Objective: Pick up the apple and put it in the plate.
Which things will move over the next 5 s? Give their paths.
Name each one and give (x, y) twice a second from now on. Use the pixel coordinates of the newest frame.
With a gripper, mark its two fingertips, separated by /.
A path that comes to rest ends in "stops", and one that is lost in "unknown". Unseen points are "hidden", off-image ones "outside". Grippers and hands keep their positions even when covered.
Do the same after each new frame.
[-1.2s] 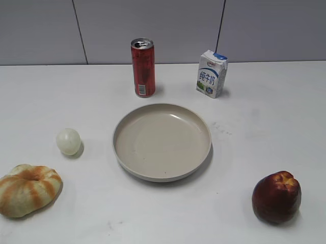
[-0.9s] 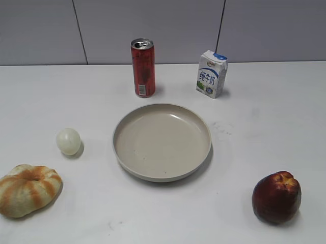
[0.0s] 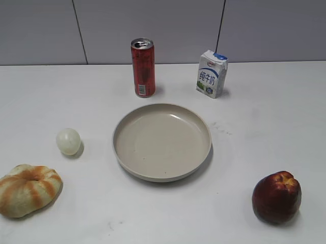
dark red apple: (277, 197) (277, 197) (277, 197) (264, 164) (226, 131) (176, 122) (167, 133) stops
robot's right gripper: outside (300, 168)/outside (266, 183)/(298, 182) (263, 188)/(293, 187) (217, 112)/(243, 108) (156, 117)/(178, 111) (154, 127)/(181, 119) (221, 62)/(249, 58) (316, 91)/outside outside outside

